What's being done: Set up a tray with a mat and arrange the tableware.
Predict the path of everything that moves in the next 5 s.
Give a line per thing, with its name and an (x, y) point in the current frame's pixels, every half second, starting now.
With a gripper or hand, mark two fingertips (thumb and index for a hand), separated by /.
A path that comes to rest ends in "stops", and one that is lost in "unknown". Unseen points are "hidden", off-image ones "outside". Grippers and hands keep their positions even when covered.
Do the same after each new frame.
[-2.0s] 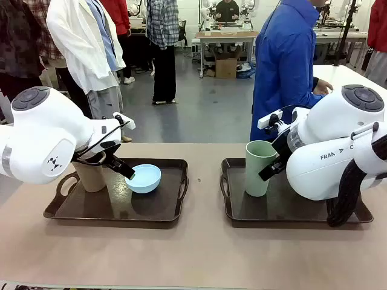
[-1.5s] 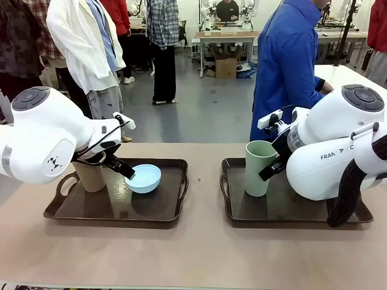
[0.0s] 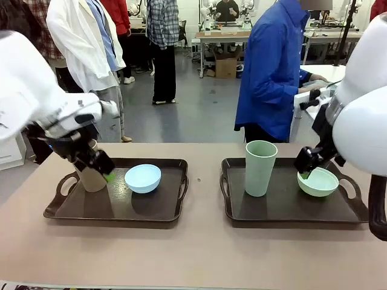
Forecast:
teal cloth mat: (330, 91) (322, 92) (299, 95) (281, 103) (265, 113) (267, 124) (275, 130) (278, 133) (273, 131) (270, 127) (272, 118)
hand on the left: (323, 86)/(328, 91) (318, 85)/(318, 94) (295, 87)/(294, 98) (274, 94)/(271, 105) (254, 102)/(249, 113) (252, 111)/(246, 122) (257, 119)/(252, 129) (260, 121)/(255, 131) (255, 119)/(251, 129) (256, 111)/(255, 120) (266, 95)/(273, 102)
hand on the right: (322, 83)/(329, 83) (317, 83)/(324, 85) (295, 86)/(303, 89) (282, 94)/(290, 97) (272, 102)/(281, 107) (280, 116)/(289, 120) (290, 123)/(298, 127) (292, 125)/(301, 129) (288, 123)/(297, 128) (283, 123)/(290, 131) (280, 120)/(282, 129)
robot's left gripper: (109, 178)/(85, 168) (72, 120)/(50, 129) (36, 118)/(31, 139) (48, 132)/(41, 155) (43, 139)/(32, 160) (37, 153)/(22, 171) (37, 153)/(22, 172) (37, 153)/(22, 172) (37, 153)/(22, 172) (37, 153)/(22, 172) (50, 136)/(36, 150)
robot's right gripper: (338, 164)/(304, 175) (351, 143)/(322, 140) outside/(374, 138) outside outside outside outside outside outside outside outside

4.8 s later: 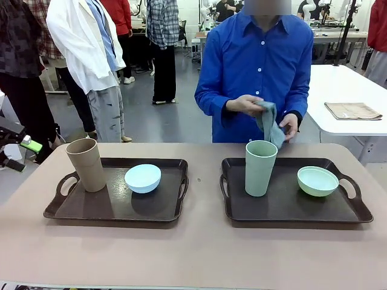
teal cloth mat: (270, 124) (276, 109) (279, 112) (281, 115) (282, 118) (279, 119) (279, 124) (271, 120) (268, 116) (257, 111) (254, 110)
hand on the left: (263, 100)/(265, 109) (270, 88)/(285, 91) (273, 88)/(283, 93) (276, 87)/(282, 94) (278, 88)/(278, 97) (272, 94)/(268, 105) (266, 98)/(276, 107) (243, 94)/(248, 102) (234, 88)/(237, 94) (243, 70)/(247, 74) (265, 59)/(263, 64)
hand on the right: (281, 125)/(286, 137) (278, 112)/(276, 118) (281, 106)/(280, 112) (283, 99)/(285, 107) (283, 94)/(287, 102) (273, 95)/(278, 103) (281, 97)/(287, 103) (306, 95)/(308, 101) (315, 96)/(316, 102) (294, 104)/(298, 114) (269, 82)/(269, 90)
robot's left gripper: (40, 150)/(25, 167) (75, 111)/(61, 118) (131, 118)/(122, 103) (165, 123)/(155, 101) (160, 119)/(150, 98) (190, 128)/(188, 108) (200, 158)/(208, 138) (226, 148)/(224, 130) (227, 148)/(224, 130) (236, 165)/(232, 149) (244, 170)/(242, 153)
robot's right gripper: outside outside outside/(356, 158) (369, 165)/(335, 161) (372, 164)/(338, 160) (355, 167)/(325, 165) (353, 167)/(325, 167) (345, 169)/(318, 169) (345, 169)/(318, 169) (342, 177)/(314, 175) (343, 180)/(315, 178)

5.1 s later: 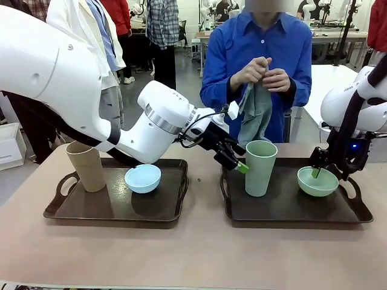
tall green cup: (260, 169) (260, 169) (260, 169) (263, 169) (263, 167) (263, 166) (261, 148) (259, 126) (260, 104) (259, 92) (260, 92)
light green bowl: (317, 181) (317, 181) (317, 181) (317, 181) (314, 178) (308, 176) (310, 168) (313, 159) (337, 135) (352, 123) (352, 123)
teal cloth mat: (256, 110) (265, 107) (273, 112) (261, 113) (261, 114) (266, 111) (265, 98) (262, 82) (273, 106) (285, 141) (293, 179)
hand on the left: (270, 59)/(267, 65) (266, 82)/(267, 85) (257, 76)/(255, 83) (264, 74)/(259, 80) (267, 78)/(263, 83) (247, 79)/(247, 83) (226, 57)/(225, 62) (204, 29)/(203, 35) (215, 72)/(215, 78) (228, 121)/(229, 129) (233, 182)/(234, 191)
hand on the right: (265, 74)/(263, 80) (275, 68)/(276, 74) (291, 82)/(291, 87) (270, 76)/(270, 81) (270, 79)/(269, 84) (293, 80)/(291, 85) (311, 56)/(308, 62) (325, 25)/(323, 33) (340, 65)/(343, 71) (364, 122)/(364, 128) (382, 179)/(383, 189)
robot's left gripper: (246, 170)/(244, 154) (250, 175)/(249, 159) (251, 178)/(250, 162) (262, 182)/(261, 169) (263, 179)/(262, 170) (262, 176)/(262, 170) (261, 177)/(259, 163) (260, 144)/(257, 129) (263, 115)/(258, 98) (260, 112)/(256, 93) (262, 112)/(257, 93)
robot's right gripper: (343, 180)/(315, 178) (340, 182)/(313, 179) (336, 183)/(309, 180) (327, 184)/(313, 183) (321, 185)/(319, 185) (320, 179)/(318, 179) (320, 179)/(318, 178) (327, 163)/(324, 163) (355, 135)/(353, 135) (367, 125)/(364, 125) (367, 124)/(364, 124)

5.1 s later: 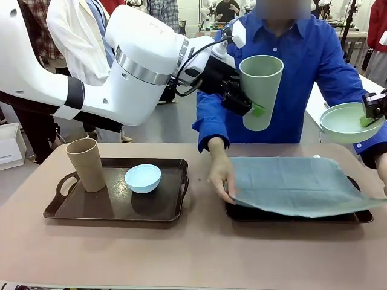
tall green cup: (260, 92) (260, 92) (260, 92) (260, 92) (260, 92) (260, 92) (257, 118) (256, 138) (258, 139) (256, 150) (256, 157)
light green bowl: (352, 123) (352, 123) (352, 123) (352, 123) (352, 123) (352, 123) (334, 137) (321, 154) (322, 156) (317, 169) (312, 178)
teal cloth mat: (294, 186) (299, 202) stops
hand on the left: (233, 195)/(234, 203) (236, 190)/(230, 209) (221, 158)/(217, 166) (222, 153)/(217, 158) (211, 146)/(207, 152) (210, 141)/(206, 149) (213, 143)/(209, 149) (206, 143)/(202, 149) outside outside (305, 125)/(301, 131)
hand on the right: (385, 190)/(386, 200) (370, 193)/(382, 209) (331, 157)/(338, 162) (320, 155)/(327, 158) (293, 147)/(299, 152) (288, 143)/(292, 149) (290, 144)/(294, 150) (281, 141)/(285, 147) outside outside outside
robot's left gripper: (261, 112)/(257, 93) (261, 112)/(257, 93) (261, 112)/(257, 93) (261, 112)/(257, 93) (261, 112)/(257, 93) (261, 112)/(257, 93) (258, 138)/(255, 121) (257, 154)/(255, 138) (259, 155)/(257, 139) (257, 170)/(257, 153) (254, 175)/(255, 158)
robot's right gripper: (367, 124)/(364, 124) (367, 124)/(364, 124) (367, 124)/(364, 124) (367, 124)/(364, 124) (367, 124)/(364, 124) (367, 124)/(364, 124) (346, 140)/(343, 140) (330, 156)/(328, 156) (331, 158)/(329, 158) (328, 174)/(326, 174) (320, 179)/(318, 179)

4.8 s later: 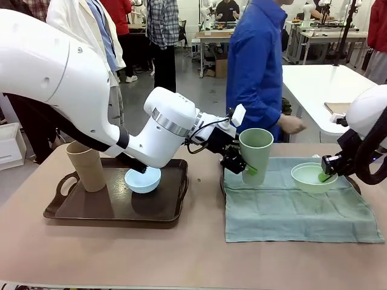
tall green cup: (255, 156) (256, 158) (258, 160) (257, 164) stops
light green bowl: (314, 178) (309, 177) (304, 177) (303, 179) (305, 179) (310, 179) (314, 179) stops
beige cloth mat: (353, 111) hidden hidden hidden (351, 109) (340, 98) (322, 86) (296, 101) (256, 104) (217, 107) (184, 108)
hand on the left: (305, 125)/(301, 131) outside outside outside (363, 95)/(365, 101) (352, 84)/(356, 90) (331, 75)/(335, 80) (292, 94)/(290, 102) (249, 96)/(245, 103) (209, 97)/(203, 104) (181, 96)/(174, 102)
hand on the right: outside outside (317, 94)/(320, 92) (330, 95)/(336, 95) (329, 91)/(335, 93) (321, 90)/(329, 92) (311, 92)/(321, 94) (292, 92)/(299, 96) (259, 96)/(265, 101) (226, 99)/(232, 105) (192, 101)/(197, 110)
robot's left gripper: (255, 172)/(256, 156) (254, 179)/(255, 162) (257, 176)/(259, 159) (255, 183)/(257, 164) (254, 183)/(256, 163) (251, 180)/(252, 161) (233, 177)/(233, 159) (208, 160)/(203, 142) (154, 136)/(140, 118) (137, 129)/(118, 113) (140, 131)/(122, 115)
robot's right gripper: (324, 180)/(322, 180) (313, 175)/(311, 175) (311, 180)/(309, 179) (321, 181)/(303, 178) (329, 180)/(313, 179) (357, 177)/(330, 177) (374, 152)/(344, 153) outside/(366, 158) outside/(375, 156) stops

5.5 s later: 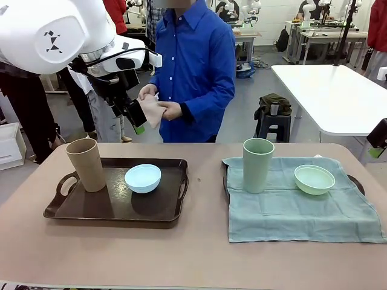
beige cloth mat: (151, 109) (141, 123) (131, 125) (127, 127) (125, 128) (127, 125) (129, 122) (128, 115) (124, 120) (132, 123) (137, 125)
hand on the left: (154, 94)/(145, 100) (138, 103)/(133, 108) (120, 110)/(112, 116) (115, 114)/(106, 120) (111, 117)/(102, 122) (114, 114)/(104, 119) (116, 109)/(106, 114) (115, 98)/(106, 103) (127, 98)/(120, 102) (136, 99)/(129, 105) (142, 100)/(134, 107)
hand on the right: (158, 104)/(162, 114) (151, 113)/(158, 123) (146, 114)/(154, 123) (144, 117)/(152, 125) (144, 119)/(152, 126) (148, 116)/(154, 123) (151, 115)/(156, 122) (152, 120)/(156, 127) (135, 98)/(132, 108) (140, 100)/(135, 108) (143, 101)/(137, 109)
robot's left gripper: (140, 131)/(122, 115) (133, 125)/(115, 117) (70, 112)/(54, 121) (25, 98)/(15, 119) (16, 94)/(12, 119) (18, 100)/(16, 128) (15, 109)/(15, 139) (15, 110)/(15, 140) (15, 110)/(15, 140) (15, 110)/(15, 140) (8, 104)/(8, 123)
robot's right gripper: outside/(374, 155) outside/(381, 157) outside outside outside outside outside outside outside outside outside/(386, 128)

